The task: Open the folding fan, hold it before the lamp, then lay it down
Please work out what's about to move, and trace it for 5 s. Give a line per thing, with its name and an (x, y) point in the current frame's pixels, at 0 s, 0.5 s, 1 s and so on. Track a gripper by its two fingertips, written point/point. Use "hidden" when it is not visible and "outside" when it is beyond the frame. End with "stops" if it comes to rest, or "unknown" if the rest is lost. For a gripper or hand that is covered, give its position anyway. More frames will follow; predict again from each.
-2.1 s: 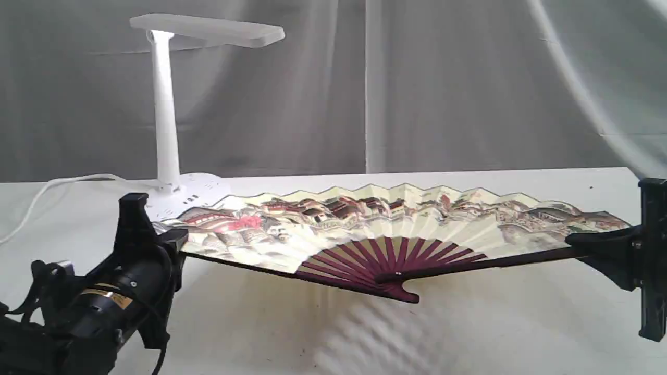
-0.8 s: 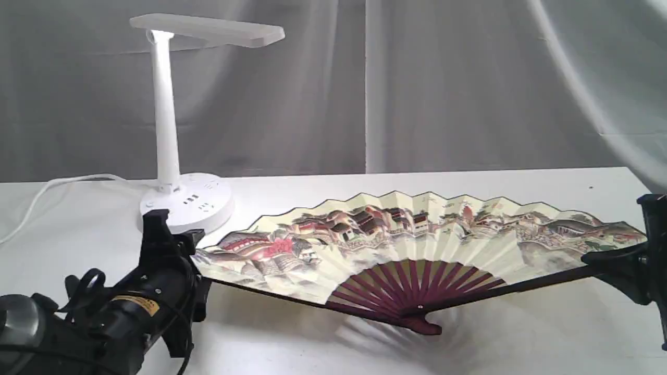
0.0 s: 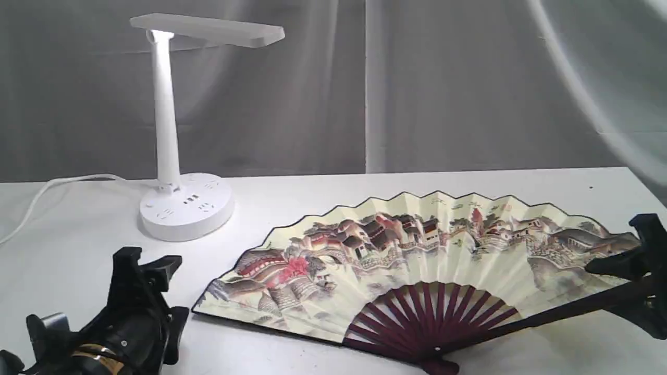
left gripper: (180, 259)/(188, 310) (197, 257)/(201, 300) (217, 253)/(218, 286) (224, 217)/(225, 262) (169, 261)/(165, 268) (116, 307)/(112, 319) (103, 319)/(99, 333) (89, 301)/(85, 316) (72, 271)/(67, 286) outside outside
right gripper: (586, 268)/(602, 306) (580, 289)/(609, 342) (601, 283)/(628, 328) (576, 265)/(575, 322) (547, 295)/(569, 340) (565, 302)/(574, 321) (583, 303)/(588, 317) (609, 281)/(614, 297) (633, 248)/(639, 267) outside outside

